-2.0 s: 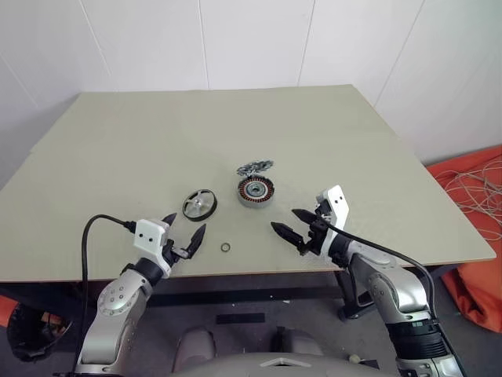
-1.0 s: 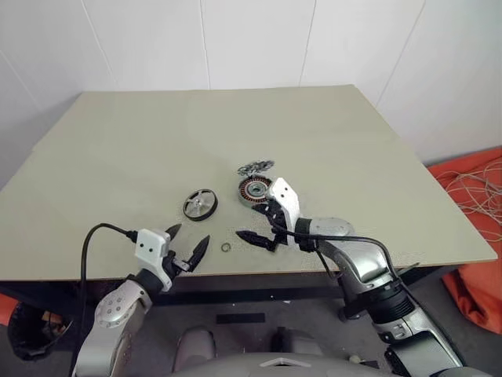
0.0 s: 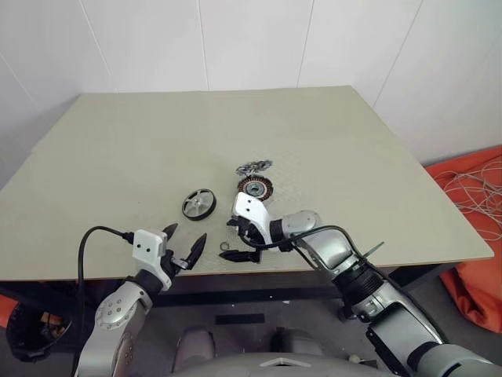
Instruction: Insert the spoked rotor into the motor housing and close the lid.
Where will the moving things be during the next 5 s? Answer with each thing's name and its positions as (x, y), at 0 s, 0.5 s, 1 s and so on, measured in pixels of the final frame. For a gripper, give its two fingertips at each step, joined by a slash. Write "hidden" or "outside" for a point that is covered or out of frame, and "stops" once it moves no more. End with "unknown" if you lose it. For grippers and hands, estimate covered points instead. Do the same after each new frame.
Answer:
small metal ring: (225, 247) (225, 246) (224, 245) (224, 245) (224, 245) (224, 245) (228, 228) (238, 199) (245, 194) (251, 191) (254, 189)
right gripper: (219, 254)/(227, 224) (218, 251)/(222, 231) (220, 245)/(221, 237) (218, 255)/(224, 228) (219, 258)/(224, 229) (221, 247)/(222, 241) (226, 229)/(227, 225) (235, 200)/(237, 196) (242, 195)/(244, 191) (247, 192)/(249, 187) (245, 194)/(252, 180)

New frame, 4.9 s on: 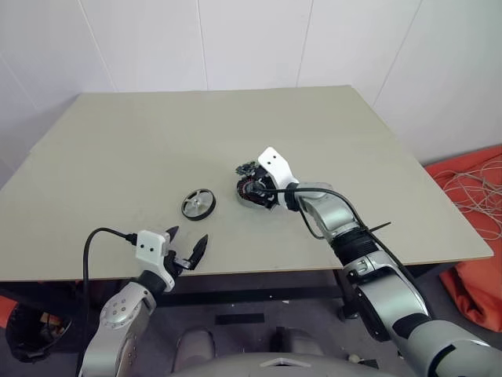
left gripper: (179, 226)/(208, 234) (180, 226)/(209, 235) (180, 227)/(209, 235) (180, 227)/(209, 235) (180, 227)/(209, 236) (182, 227)/(210, 234) (182, 226)/(210, 233) (183, 225)/(211, 232) (183, 225)/(211, 232) (183, 225)/(211, 231) (190, 221)/(210, 230)
right gripper: (244, 196)/(253, 180) (249, 185)/(250, 181) (252, 188)/(253, 184) (244, 188)/(245, 185) (235, 188)/(237, 185) (237, 206)/(238, 203) (248, 199)/(249, 196) (250, 190)/(250, 187) (247, 190)/(248, 187) (244, 191)/(245, 188) (245, 195)/(246, 192)

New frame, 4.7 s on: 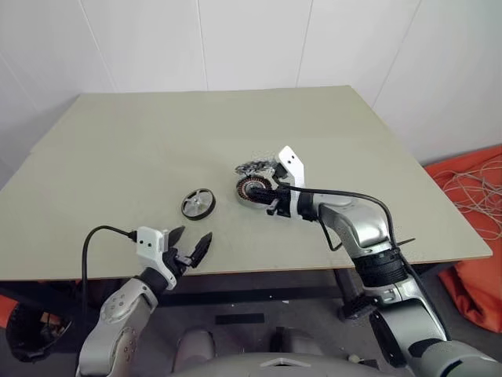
spoked rotor: (199, 205) (200, 205) (200, 204) (200, 204) (203, 203) (206, 202) (211, 197) (229, 190) (254, 189) (264, 188) (260, 186)
left gripper: (185, 226)/(212, 232) (192, 217)/(208, 229) (200, 208)/(205, 226) (205, 199)/(201, 222) (202, 192)/(201, 215) (203, 194)/(203, 211) (208, 198)/(207, 206) (225, 191)/(223, 199) (248, 190)/(246, 198) (260, 188)/(258, 196) (255, 185)/(253, 193)
right gripper: (246, 195)/(247, 192) (244, 195)/(245, 192) (242, 195)/(243, 192) (241, 195)/(242, 192) (241, 194)/(241, 191) (240, 193)/(241, 191) (240, 194)/(241, 192) (245, 204)/(245, 201) (253, 220)/(254, 217) stops

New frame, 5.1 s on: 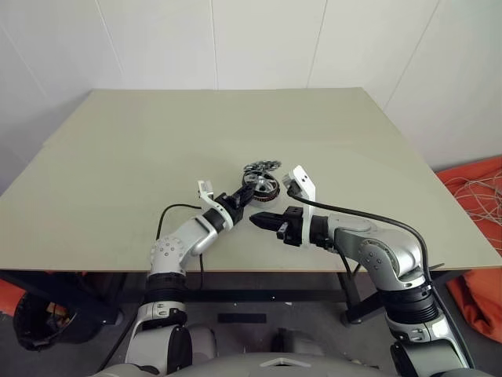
left gripper: (255, 184)/(253, 192) (256, 184)/(255, 192) (258, 184)/(256, 192) (258, 175)/(257, 189) (253, 171)/(250, 186) (236, 181)/(235, 186) (233, 215)/(231, 219) (240, 220)/(239, 223) stops
right gripper: (249, 219)/(250, 216) (248, 218)/(249, 215) (247, 218)/(248, 215) (246, 217)/(247, 214) (245, 214)/(246, 211) (247, 201)/(248, 197) (256, 194)/(257, 191) (266, 187)/(266, 183) (260, 182)/(261, 179) stops

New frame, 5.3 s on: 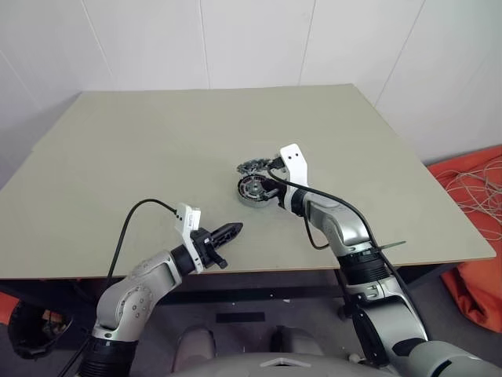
motor lid with circuit board: (256, 167) (256, 167) (256, 167) (256, 167) (256, 167) (256, 167) (256, 167) (256, 166) (256, 166) (264, 167) (270, 167)
right gripper: (261, 184)/(262, 181) (249, 184)/(249, 181) (242, 183)/(244, 180) (252, 183)/(253, 180) (253, 185)/(255, 182) (258, 195)/(260, 182) (262, 204)/(265, 181) (264, 210)/(267, 182) (264, 212)/(265, 183) (263, 202)/(264, 187) (264, 201)/(266, 188)

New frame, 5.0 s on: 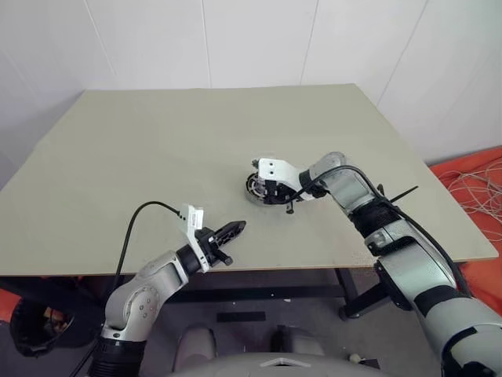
spoked rotor: (264, 185) (280, 196) (270, 198) (261, 200) (253, 202) stops
round motor housing: (264, 189) (281, 200) (271, 202) (261, 204) (253, 205) stops
motor lid with circuit board: (270, 167) (289, 175) (279, 176) (269, 177) (260, 178) stops
right gripper: (264, 201)/(266, 188) (278, 212)/(282, 194) (260, 208)/(263, 195) (241, 204)/(243, 197) (223, 200)/(224, 197) (244, 180)/(246, 176) (266, 160)/(267, 155) (284, 183)/(289, 165) (276, 207)/(282, 181) (278, 224)/(283, 197) (274, 225)/(279, 198)

